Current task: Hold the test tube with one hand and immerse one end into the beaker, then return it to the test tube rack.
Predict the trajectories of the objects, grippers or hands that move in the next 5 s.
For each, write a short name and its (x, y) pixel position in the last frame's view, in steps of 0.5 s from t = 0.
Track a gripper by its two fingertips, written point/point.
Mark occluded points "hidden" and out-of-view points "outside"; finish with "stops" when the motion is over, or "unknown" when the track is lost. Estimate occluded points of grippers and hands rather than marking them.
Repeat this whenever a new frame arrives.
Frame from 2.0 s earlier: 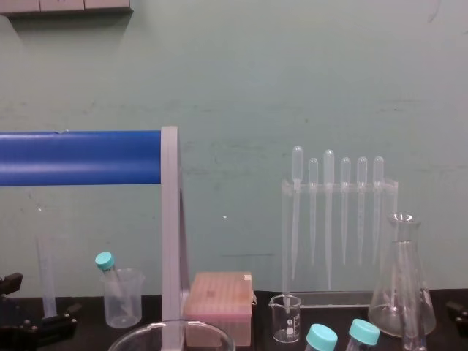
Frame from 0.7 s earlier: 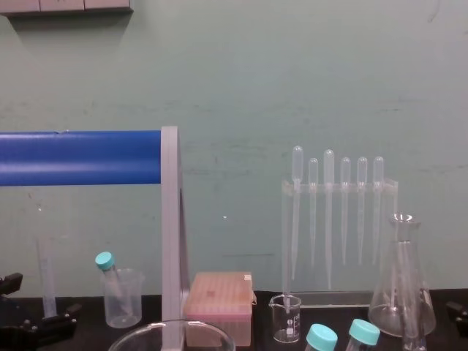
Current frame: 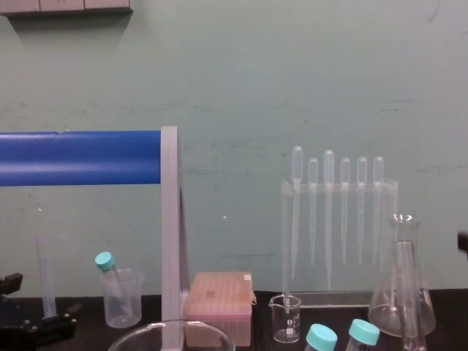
right gripper: (464, 241)/(467, 225) (440, 234)/(459, 216) (417, 227)/(450, 208) (400, 237)/(438, 219) (386, 254)/(425, 237) (372, 270)/(413, 253) (366, 282)/(408, 264) (370, 280)/(409, 263) (374, 280)/(412, 263) (374, 278)/(410, 262) (383, 273)/(404, 264)

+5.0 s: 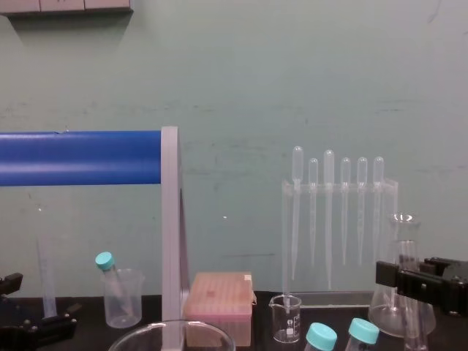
glass test tube with liquid: (415, 341) (419, 339) (419, 300) (420, 261) (412, 244) (400, 243) (392, 242) (393, 241) (391, 240) (386, 236) (345, 200)
right gripper: (383, 273)/(404, 264) (388, 272)/(401, 265) (392, 230)/(406, 223) (396, 187)/(410, 182) (390, 173)/(404, 166) (377, 176)/(390, 168) (369, 178)/(383, 169) (369, 177)/(383, 168) (368, 176)/(381, 167) (364, 172)/(377, 164) (327, 135)/(339, 126)

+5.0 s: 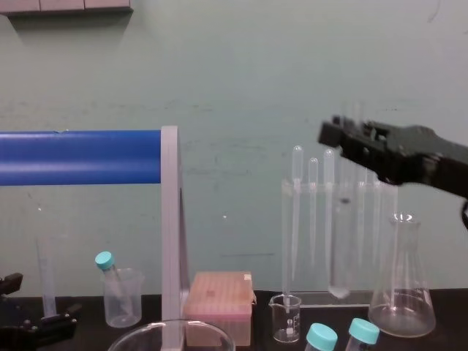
glass test tube with liquid: (345, 200) (252, 154) (212, 179) (186, 229) (169, 278) (162, 303) (164, 310) stops
right gripper: (327, 135)/(339, 126) (237, 72)/(249, 64) (192, 88)/(204, 80) (161, 144)/(172, 135) (136, 201)/(148, 190) (127, 231)/(137, 219) (128, 240)/(138, 227) stops

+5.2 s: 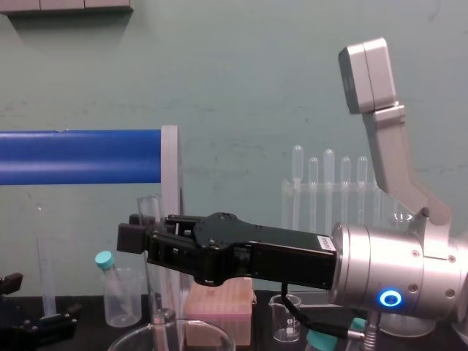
glass test tube with liquid: (165, 309) (165, 309) (165, 309) (165, 309) (165, 309) (165, 309) (165, 309) (165, 309) (166, 302) (183, 243) (255, 130)
right gripper: (128, 238)/(139, 226) (128, 238)/(139, 226) (128, 238)/(139, 226) (128, 238)/(139, 226) (128, 238)/(139, 226) (128, 238)/(139, 226) (128, 238)/(139, 226) (128, 238)/(139, 226) (129, 230)/(141, 218) (151, 168)/(164, 158) (239, 48)/(252, 42)

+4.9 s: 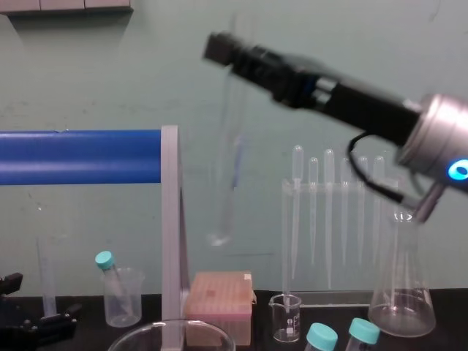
glass test tube with liquid: (232, 132) (350, 125) (437, 173) (443, 232) (433, 268) (424, 291) (415, 321) (407, 336) (410, 340) stops
right gripper: (214, 49)/(227, 43) (336, 42)/(349, 39) (419, 91)/(433, 88) (419, 152)/(433, 148) (407, 192)/(421, 188) (397, 217)/(410, 212) (383, 249)/(396, 243) (373, 267)/(384, 259) (370, 266)/(386, 257) (364, 267)/(392, 254) (369, 251)/(408, 234)

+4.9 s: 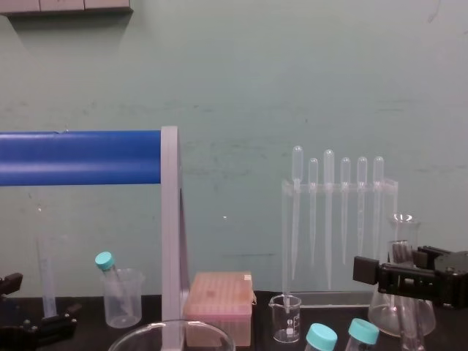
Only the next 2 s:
right gripper: (362, 270)/(400, 253) (399, 174)/(442, 158) (454, 243)/(467, 229) (420, 293)/(466, 280) (422, 290)/(467, 278)

